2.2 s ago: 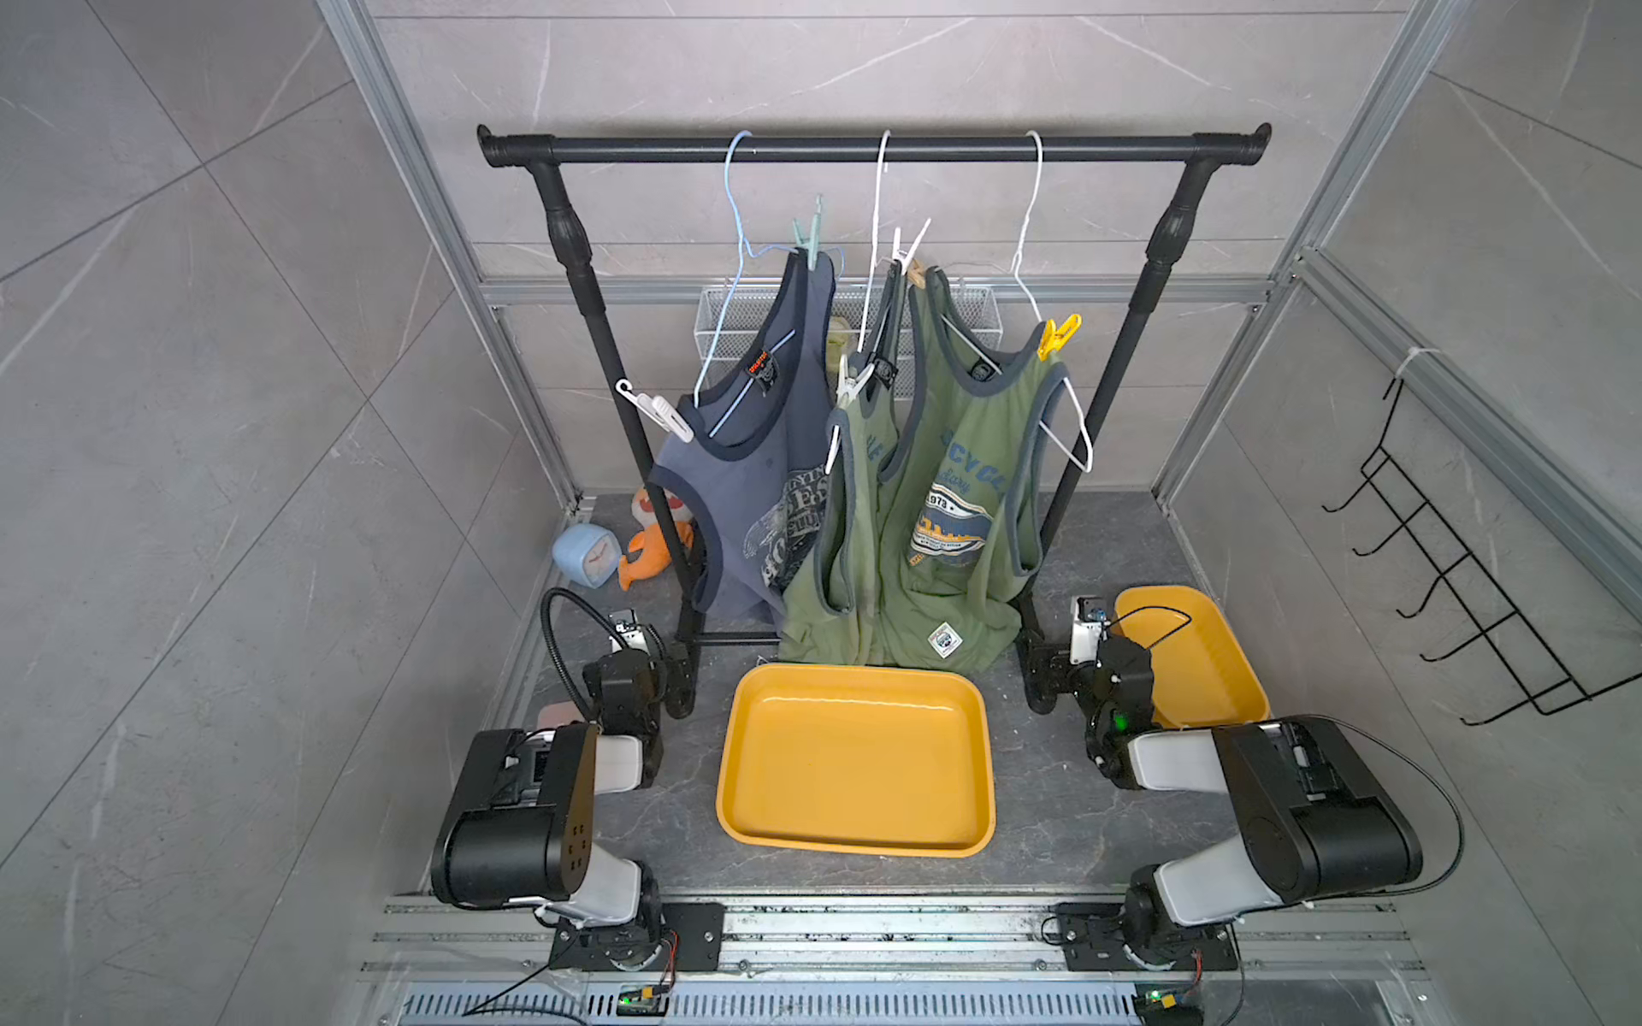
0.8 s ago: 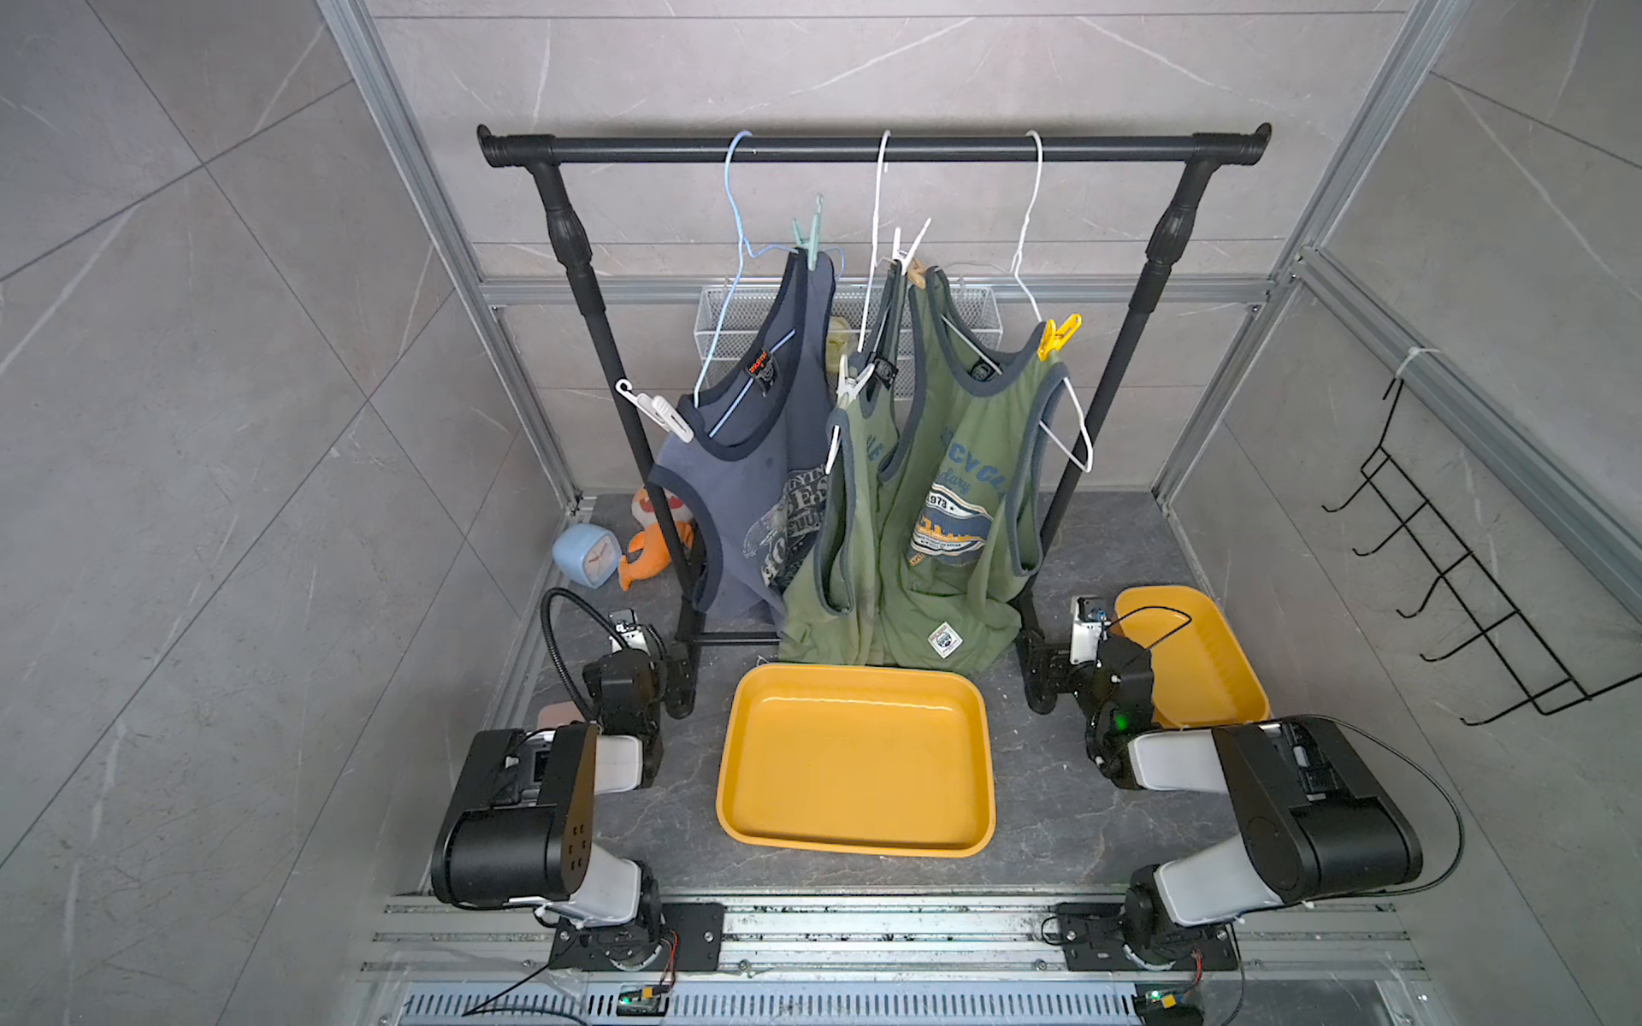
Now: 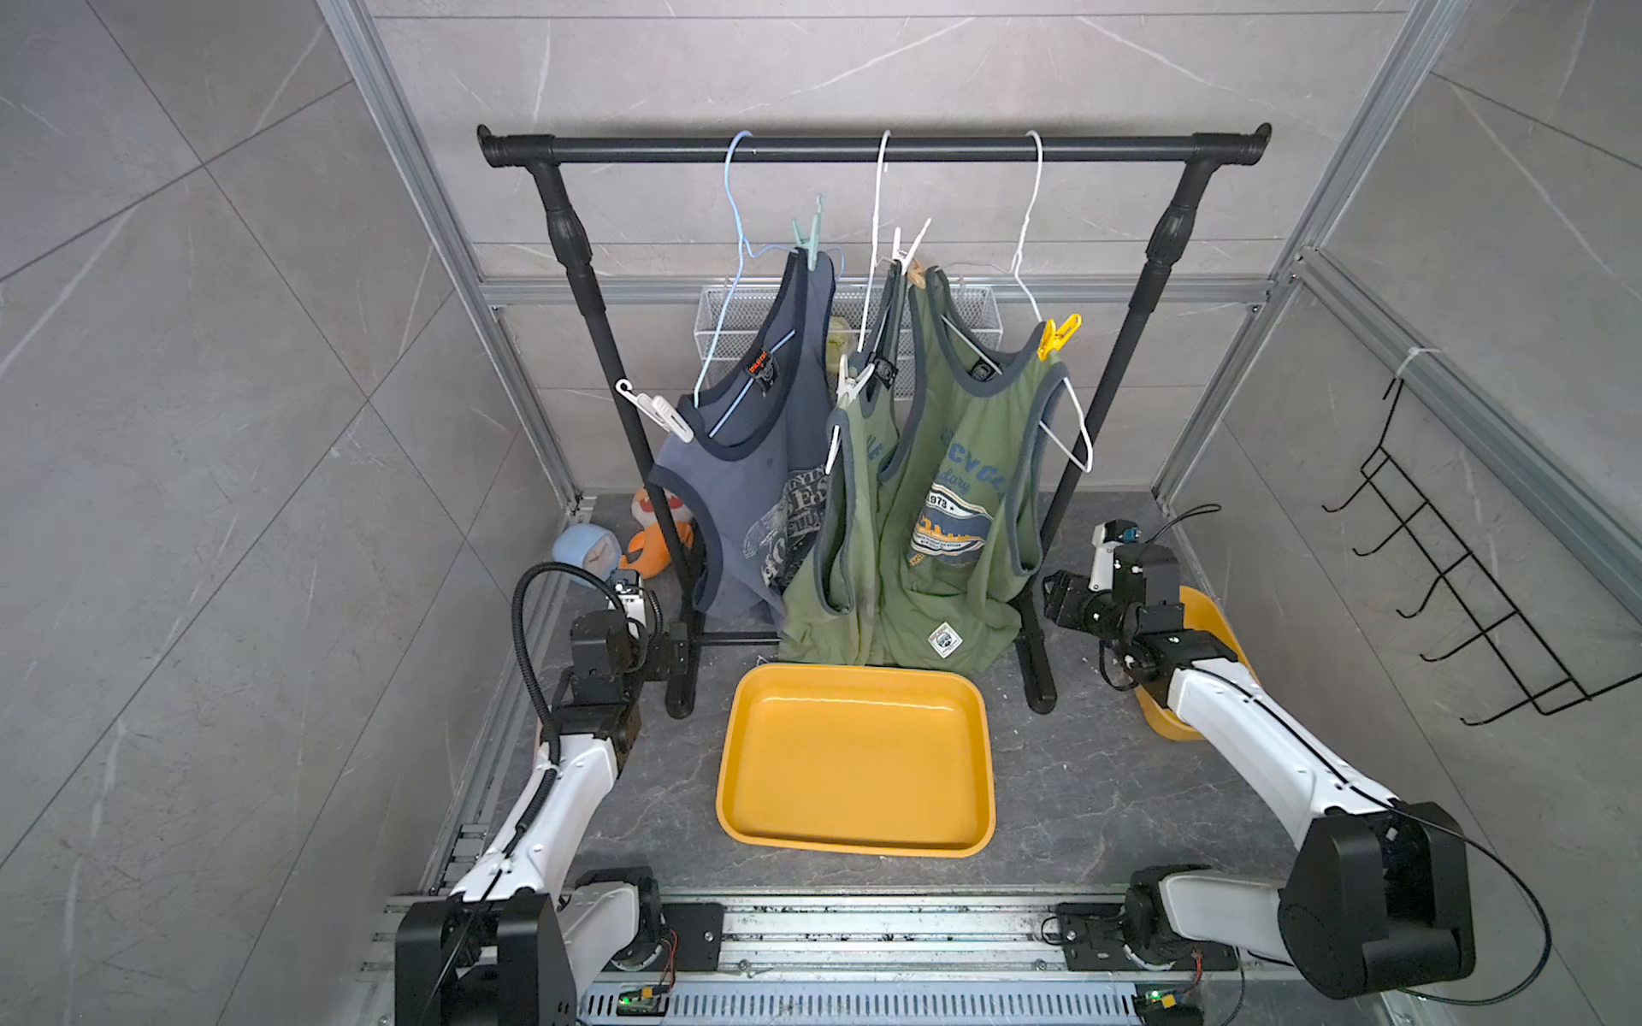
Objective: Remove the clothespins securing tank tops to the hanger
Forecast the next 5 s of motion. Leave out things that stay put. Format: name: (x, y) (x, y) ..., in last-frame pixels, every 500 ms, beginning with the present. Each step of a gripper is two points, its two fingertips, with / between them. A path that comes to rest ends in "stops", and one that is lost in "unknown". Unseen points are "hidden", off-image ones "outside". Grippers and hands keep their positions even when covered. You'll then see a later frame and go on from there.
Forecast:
white wire hanger: (1011, 328) (1011, 328) (1011, 328) (1011, 328) (1010, 328) (1006, 327) (1002, 326) (998, 326) (993, 326) (1001, 317) (1026, 295)
yellow clothespin: (1057, 336) (1057, 336) (1057, 336) (1057, 336) (1056, 336) (1052, 335) (1048, 334) (1045, 333) (1041, 333) (1054, 331) (1091, 325)
peach clothespin: (916, 274) (916, 274) (916, 274) (916, 274) (915, 274) (911, 270) (907, 266) (898, 266) (885, 268) (882, 259) (892, 232)
robot's left gripper: (605, 623)/(674, 623) (607, 628)/(679, 635) (624, 639)/(691, 652) (640, 641)/(704, 663) (653, 648)/(714, 673) stops
robot's right gripper: (1044, 583)/(1078, 591) (1032, 596)/(1073, 606) (1064, 577)/(1104, 583) (1142, 502)/(1179, 496) (1063, 416)/(1096, 417) (1016, 441)/(1050, 436) (1014, 442)/(1044, 436) (1015, 439)/(1052, 430) (1035, 426)/(1040, 424) (1049, 414)/(1051, 413) (1068, 394)/(1070, 393)

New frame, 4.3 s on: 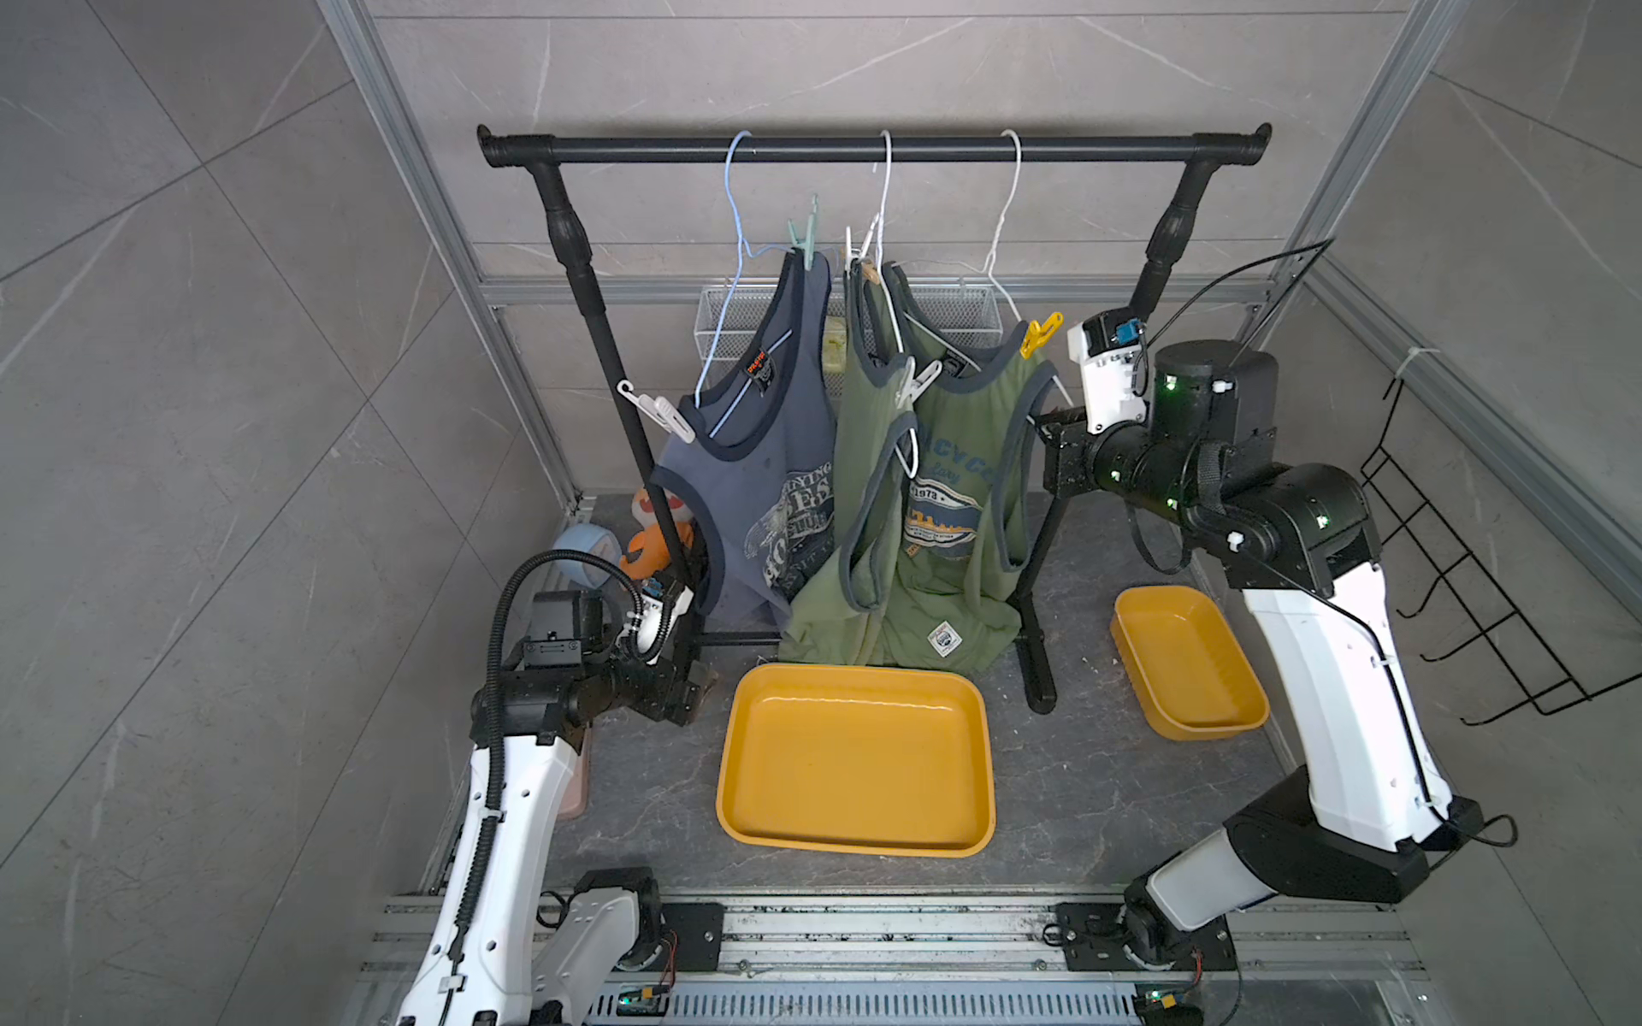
green printed tank top: (954, 487) (967, 476) (980, 464) (1004, 473) (1031, 487) (1065, 496) (1103, 470) (1131, 416) (1123, 420) (1058, 475) (992, 530)
white wire hanger: (990, 326) (1016, 304) (1042, 281) (1084, 294) (1132, 315) (1193, 325) (1283, 295) (1383, 244) (1404, 242) (1308, 284) (1212, 325)
yellow clothespin: (1039, 333) (1076, 328) (1114, 322) (1166, 345) (1223, 376) (1296, 400) (1413, 386) (1536, 359) (1555, 380) (1473, 413) (1391, 447)
peach clothespin: (877, 269) (888, 243) (898, 216) (925, 224) (956, 241) (984, 237) (1023, 150) (1087, 32) (1076, 30) (944, 100) (812, 170)
robot's left gripper: (657, 650)/(717, 679) (657, 650)/(718, 678) (655, 641)/(716, 672) (655, 637)/(716, 670) (654, 638)/(716, 671) (657, 638)/(718, 672) (659, 638)/(719, 671) (659, 638)/(720, 671) (663, 638)/(722, 672) (660, 642)/(720, 679) (662, 667)/(720, 714)
robot's right gripper: (1039, 422)/(1041, 421) (1063, 394)/(1065, 394) (1093, 412)/(1095, 412) (1139, 444)/(1142, 444) (1199, 485)/(1201, 485) (1248, 500)/(1251, 499) (1307, 508)/(1310, 507) (1385, 452)/(1388, 451) (1460, 505)/(1462, 503) (1403, 549)/(1404, 547) (1271, 555)/(1271, 553)

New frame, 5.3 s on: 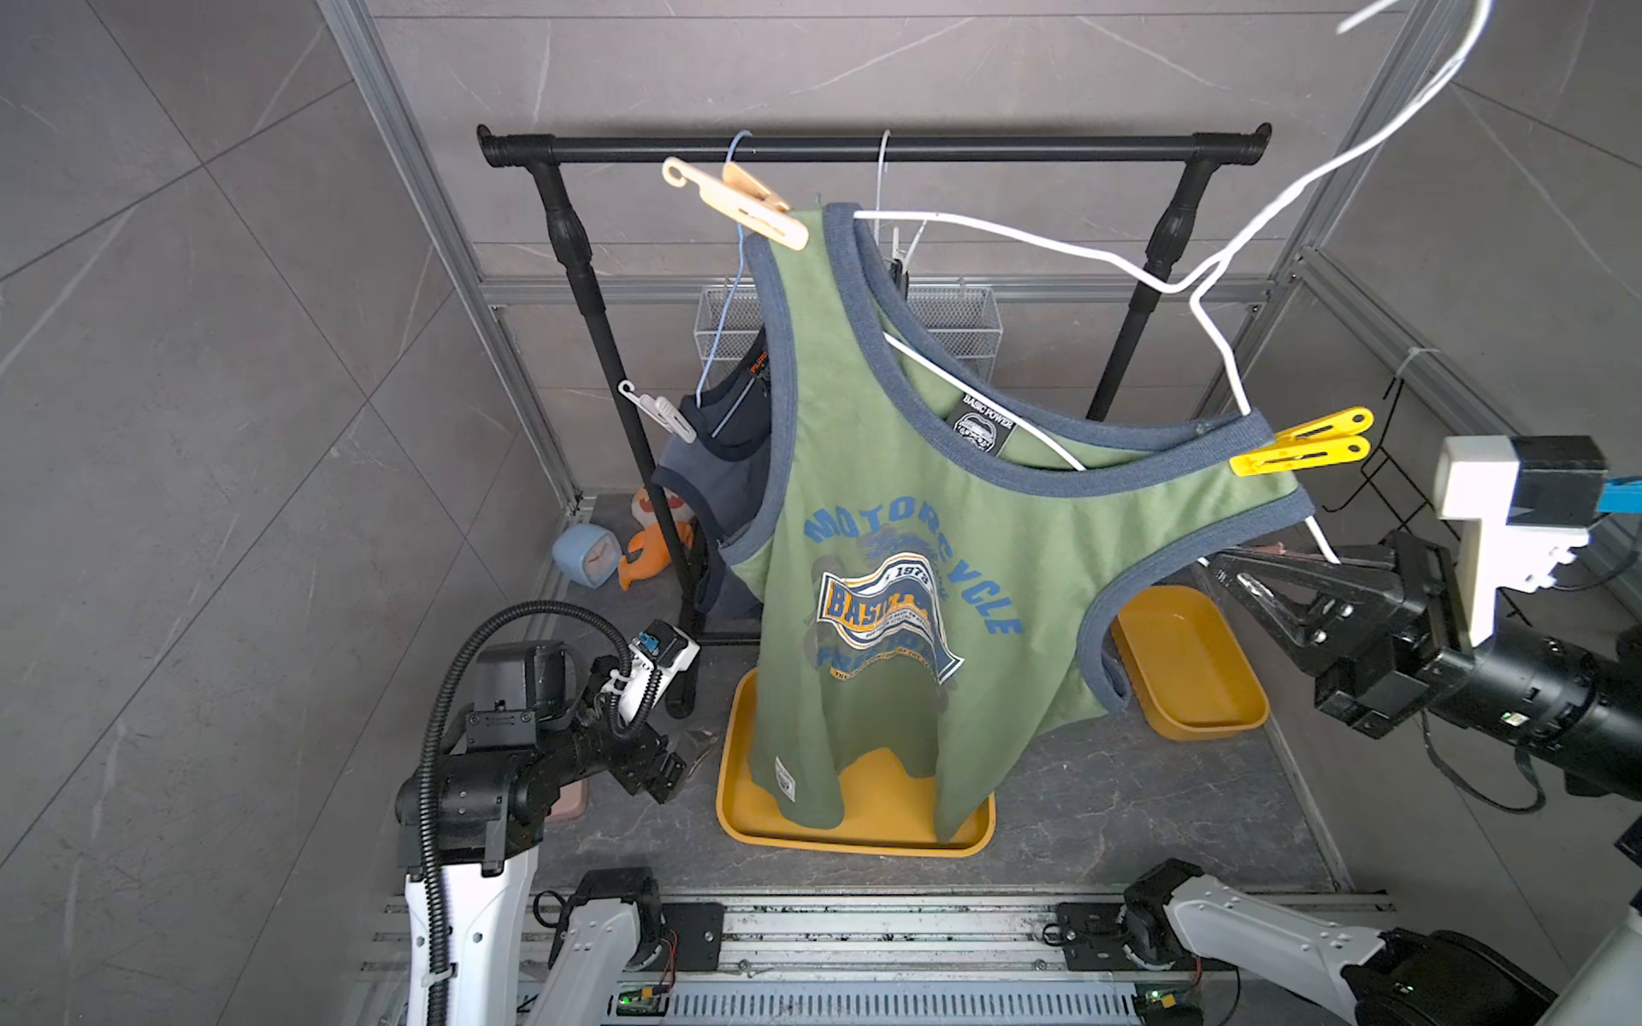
green printed tank top: (944, 539) (898, 585) (872, 659) (847, 700) (831, 722) (816, 739) (813, 741) (818, 736) stops
white wire hanger: (1129, 333) (1013, 410) (916, 518) (862, 575) (810, 610) (762, 639) (759, 646) (766, 645) (772, 643) (783, 645) (790, 649)
yellow clothespin: (1303, 444) (1160, 480) (1034, 554) (977, 590) (918, 618) (865, 639) (859, 634) (856, 616) (856, 599) (867, 601) (879, 610)
peach clothespin: (736, 200) (698, 321) (688, 487) (662, 577) (625, 639) (595, 685) (588, 713) (583, 745) (584, 758) (594, 755) (603, 761)
robot's left gripper: (662, 680)/(719, 734) (672, 703)/(720, 766) (678, 700)/(726, 782) (681, 611)/(732, 674) (694, 568)/(739, 620) (743, 607)/(769, 656) (756, 626)/(762, 639) (759, 639)/(760, 641) (751, 616)/(753, 619) (768, 632)/(769, 635) (778, 638)/(779, 641)
robot's right gripper: (1200, 550)/(1201, 548) (1105, 578)/(1106, 577) (1030, 640)/(1031, 639) (988, 673)/(989, 672) (930, 698)/(931, 696) (905, 702)/(906, 700) (904, 693)/(904, 691) (898, 685)/(917, 649) (935, 663)/(972, 612) (944, 633)/(967, 582) (888, 645)/(897, 599)

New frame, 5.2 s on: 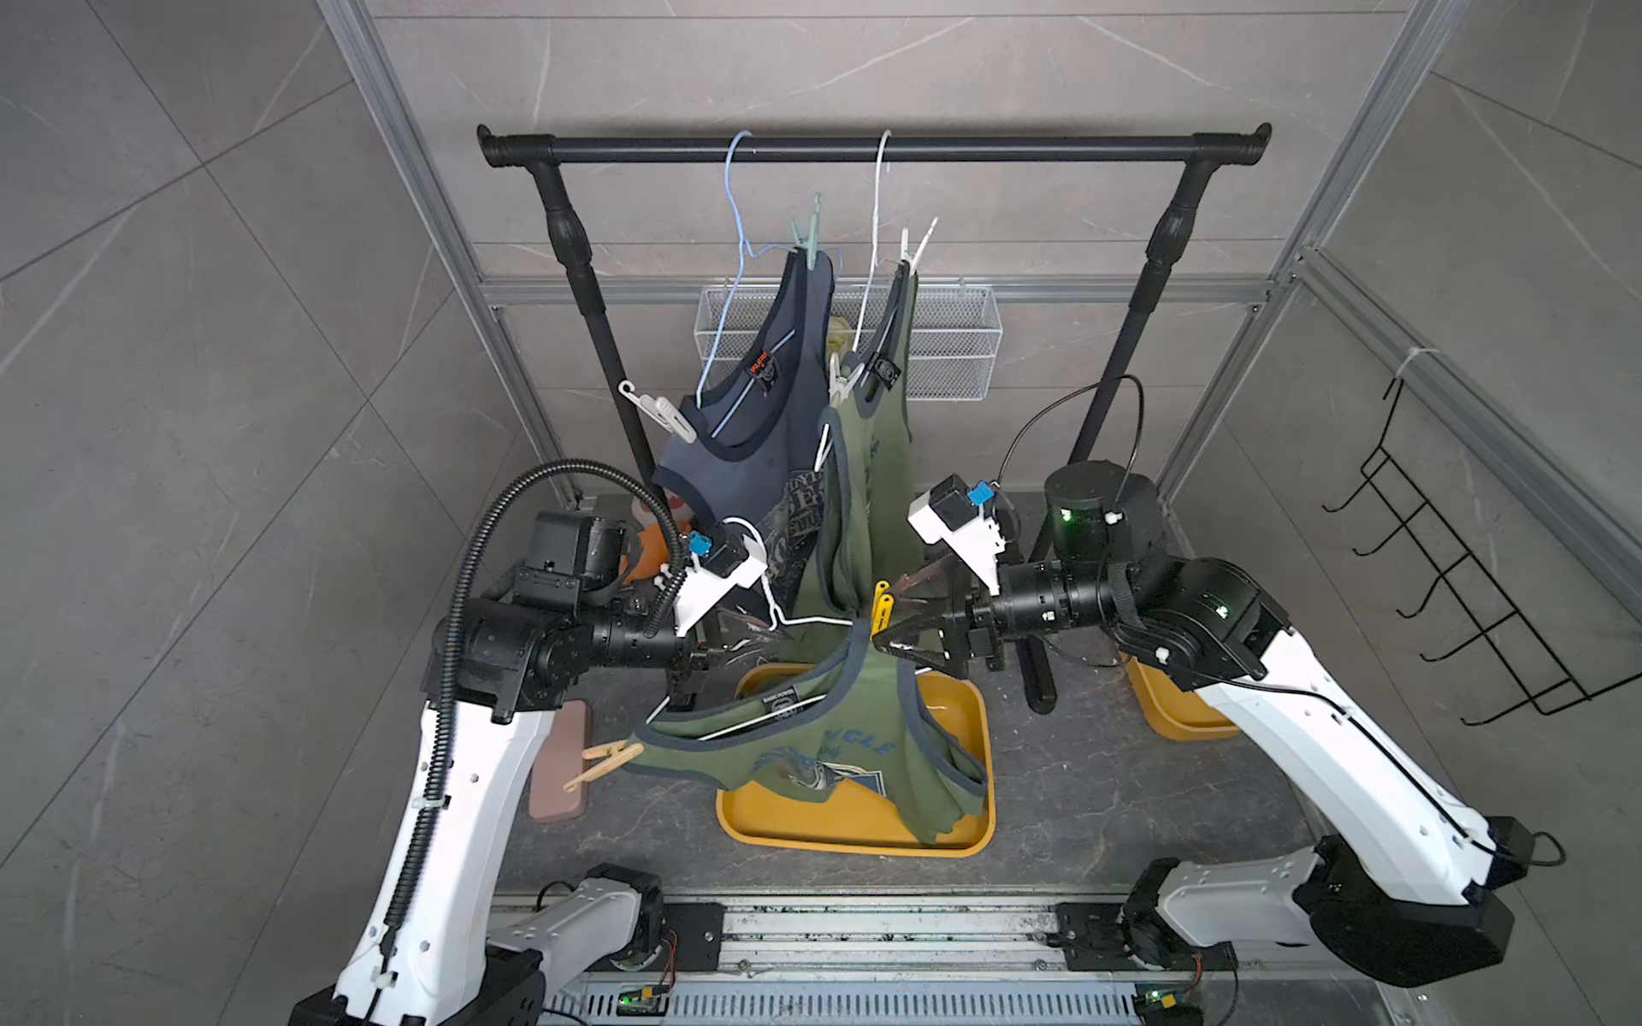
white wire hanger: (790, 649) (796, 654) (798, 654) (798, 654) (800, 656) (799, 655) (798, 659) (800, 663) (803, 672) (811, 669) (816, 677)
yellow clothespin: (880, 610) (882, 618) (880, 618) (880, 620) (882, 632) (886, 604) (906, 564) (1004, 566) hidden hidden hidden
robot's right gripper: (875, 642)/(884, 600) (882, 625)/(893, 586) (881, 624)/(889, 589) (872, 627)/(874, 599) (871, 618)/(871, 607) (871, 601)/(872, 595) (899, 542)/(902, 538) (1004, 543)/(1010, 541) (1128, 562)/(1133, 563) (1176, 621)/(1181, 624) (1169, 647)/(1174, 650)

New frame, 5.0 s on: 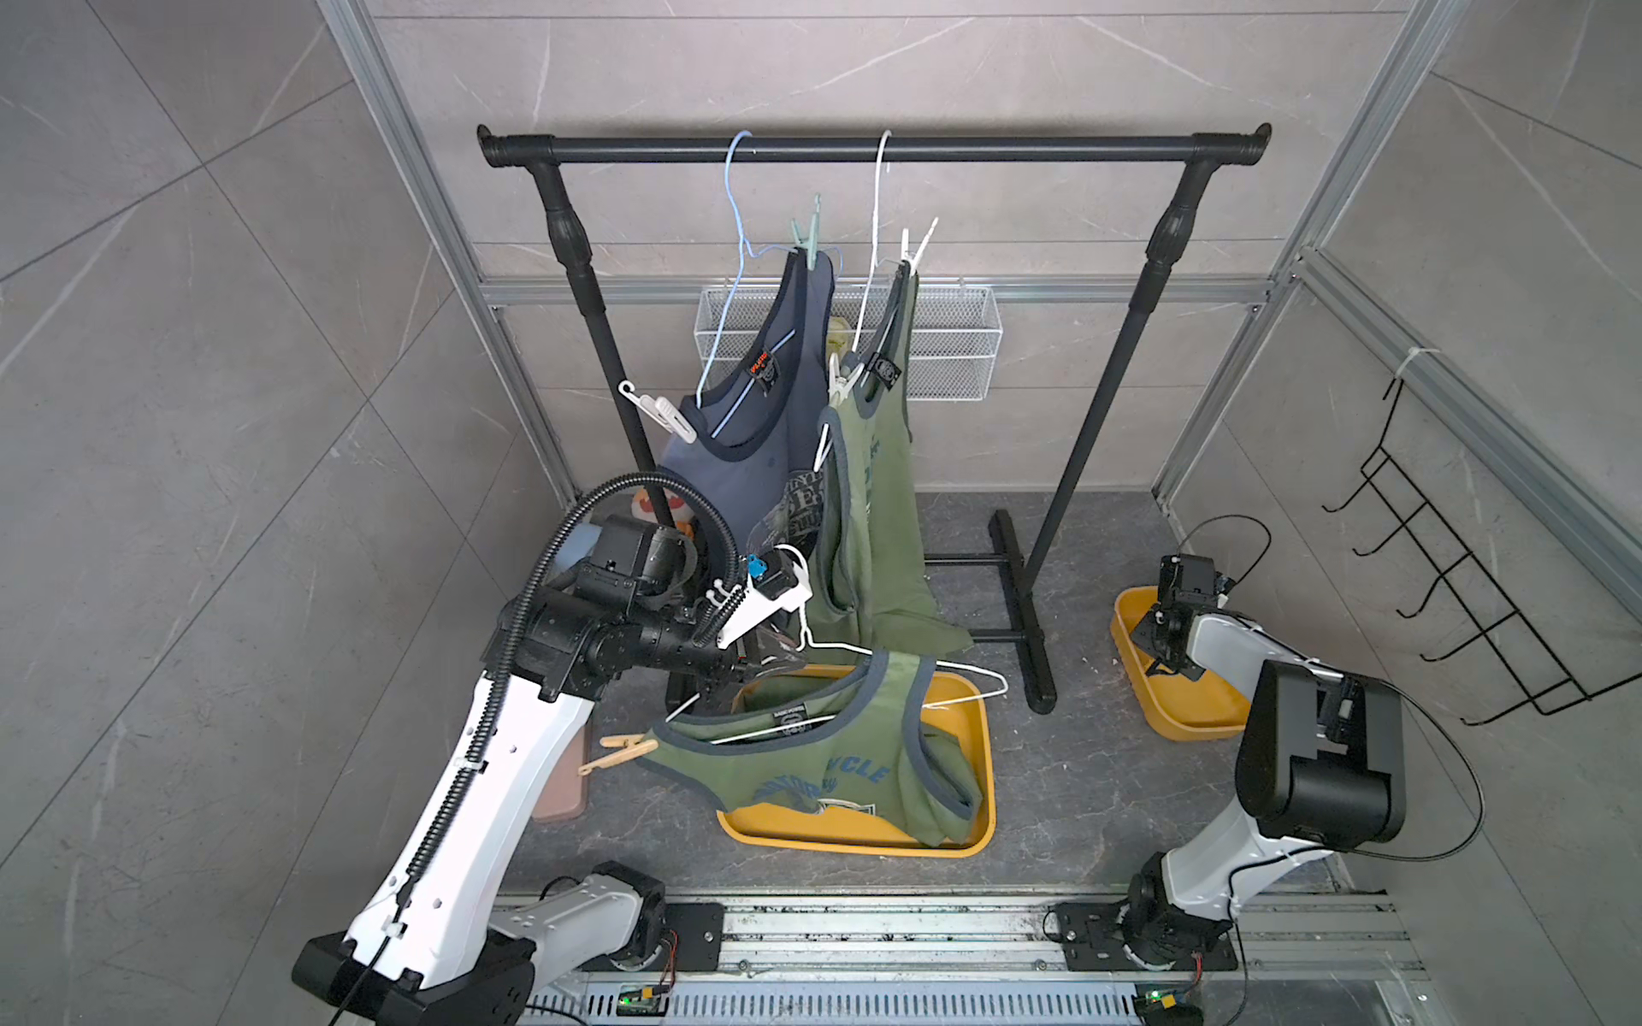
green printed tank top: (834, 752) (836, 754) (838, 756) (839, 755) (836, 754) (832, 754) (829, 754) (839, 752) (857, 757) (870, 754) (883, 752)
white wire hanger: (816, 677) (818, 681) (824, 684) (832, 681) (833, 682) (832, 685) (831, 687) (839, 670) (859, 672) (892, 677) (924, 682)
peach clothespin: (621, 752) (623, 754) (629, 749) (635, 739) (633, 735) (628, 735) (623, 734) (641, 685) hidden hidden hidden
robot's left gripper: (803, 658)/(804, 662) (806, 664)/(807, 667) (813, 666)/(814, 669) (825, 663)/(825, 666) (830, 659)/(831, 662) (830, 667)/(830, 669) (826, 661)/(827, 664) (823, 636)/(831, 685) (796, 614)/(812, 688) (743, 591)/(773, 653) (738, 620)/(756, 686)
robot's right gripper: (1169, 647)/(1174, 650) (1158, 647)/(1182, 663) (1174, 588)/(1196, 604) (999, 593)/(1012, 585) (863, 671)/(875, 648) (850, 670)/(861, 650) (853, 661)/(854, 659) (858, 649)/(859, 648) (879, 649)/(879, 648) (922, 658)/(923, 656) (956, 673)/(956, 672)

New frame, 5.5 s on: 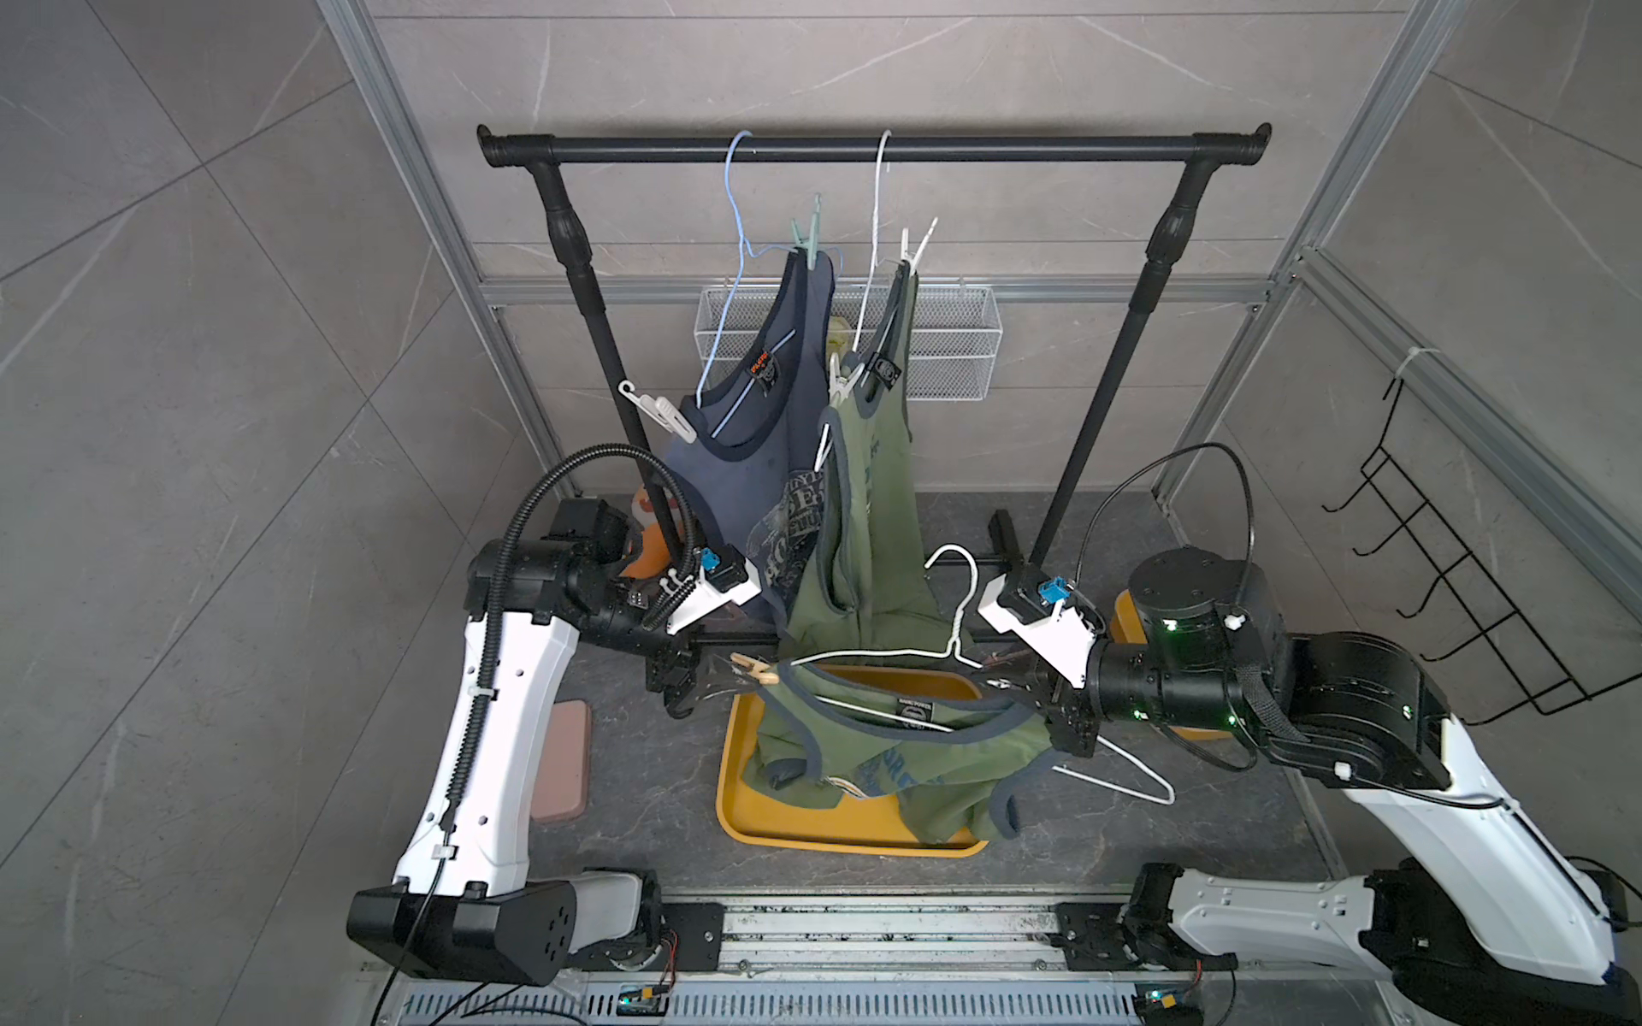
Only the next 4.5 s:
green printed tank top: (895, 749) (895, 749) (895, 749) (895, 747) (894, 746) (878, 754) (859, 766) stops
white wire hanger: (957, 687) (957, 687) (957, 686) (954, 685) (949, 682) (912, 687) (861, 702) (844, 721) (860, 742) (862, 746)
peach clothespin: (754, 669) (754, 668) (753, 665) (753, 660) (754, 657) (751, 662) (748, 669) (754, 667) (769, 661) (788, 657)
robot's left gripper: (744, 624)/(754, 687) (742, 630)/(748, 687) (741, 641)/(746, 692) (742, 655)/(744, 679) (742, 662)/(743, 675) (733, 667)/(734, 680) (735, 672)/(737, 685) (741, 672)/(743, 686) (757, 669)/(760, 681) (778, 662)/(780, 674)
robot's right gripper: (974, 673)/(975, 672) (977, 671)/(977, 670) (975, 669)/(976, 668) (973, 668)/(974, 666) (969, 666)/(970, 664) (939, 664)/(940, 662) (854, 690)/(855, 689) (856, 706)/(857, 704) (868, 709)/(881, 693) (866, 671)/(870, 645)

